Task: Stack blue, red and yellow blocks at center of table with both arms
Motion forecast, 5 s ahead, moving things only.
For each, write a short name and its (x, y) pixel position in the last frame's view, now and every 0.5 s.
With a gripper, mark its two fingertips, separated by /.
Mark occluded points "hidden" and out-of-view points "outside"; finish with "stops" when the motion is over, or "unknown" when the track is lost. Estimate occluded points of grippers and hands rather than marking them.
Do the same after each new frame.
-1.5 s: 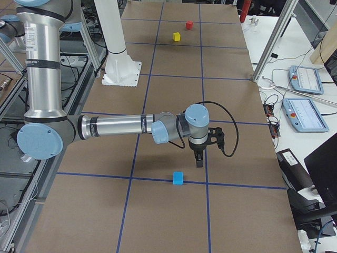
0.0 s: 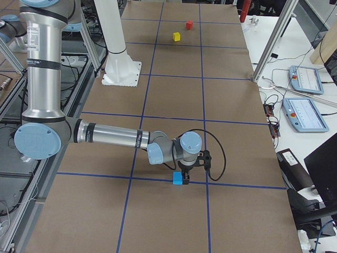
blue block: (178, 178) (178, 178) (178, 178) (178, 178) (178, 178) (178, 178) (178, 178) (178, 179) (185, 157) (192, 134) (194, 110)
robot's right gripper: (183, 163)/(184, 179) (179, 169)/(180, 185) (176, 169)/(177, 185) (177, 170)/(178, 184) (178, 172)/(179, 185) (178, 173)/(178, 185) (177, 173)/(178, 186) (176, 173)/(177, 185) (181, 165)/(182, 174) (193, 127)/(194, 136) (192, 89)/(191, 95)

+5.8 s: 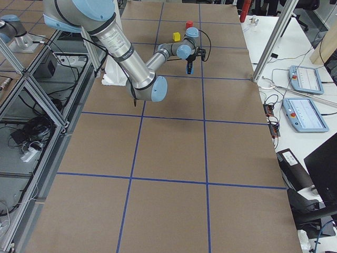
robot's left gripper: outside outside outside outside outside outside (189, 2)/(185, 6) (188, 12)/(184, 17) (189, 16)/(185, 21) (190, 19)/(186, 23) (190, 22)/(186, 26)
robot's right gripper: (189, 69)/(189, 74) (189, 71)/(189, 76) (189, 73)/(188, 77) (188, 73)/(188, 78) (188, 72)/(187, 78) (189, 68)/(188, 76) (191, 70)/(190, 79) (192, 78)/(190, 88) (192, 81)/(190, 91) stops

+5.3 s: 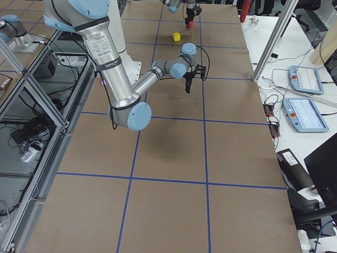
red block: (189, 25) (189, 25) (189, 25) (188, 26) (188, 29) (190, 41) (191, 52) (191, 60) (191, 65) (191, 67) (189, 69)
robot's left gripper: (191, 23)/(187, 28) (191, 24)/(187, 28) (190, 26)/(187, 29) (189, 27)/(186, 30) (190, 27)/(189, 29) (195, 36)/(195, 37) (190, 55)/(190, 58) (191, 63)/(189, 67) (193, 66)/(191, 70) (192, 67)/(190, 72) (190, 69)/(188, 73)
robot's right gripper: (190, 83)/(188, 92) (189, 82)/(188, 92) (189, 83)/(187, 92) (189, 83)/(187, 92) (190, 83)/(188, 92) (192, 95)/(190, 105) (193, 112)/(192, 123) (192, 122)/(192, 133) (192, 123)/(191, 134) stops

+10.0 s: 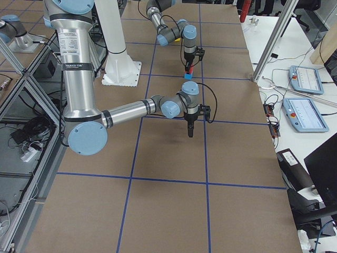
robot's left gripper: (190, 69)/(188, 73) (190, 69)/(188, 73) (190, 68)/(188, 74) (191, 64)/(188, 71) (188, 46)/(185, 52) (180, 31)/(179, 37) (175, 30)/(178, 36) (176, 32)/(178, 38) (176, 33)/(178, 39) (174, 36)/(176, 40) (177, 36)/(178, 39)

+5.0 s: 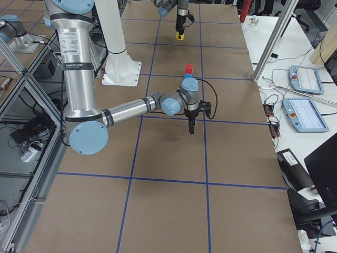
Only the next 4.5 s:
yellow block: (180, 35) (185, 44) (190, 52) (193, 61) (194, 63) (193, 63) (193, 63) (191, 63) stops
robot's left gripper: (177, 36)/(178, 39) (183, 42)/(185, 44) (188, 54)/(189, 58) (192, 62)/(192, 66) (192, 62)/(192, 67) (191, 62)/(191, 66) (190, 62)/(190, 66) (188, 62)/(188, 66) stops

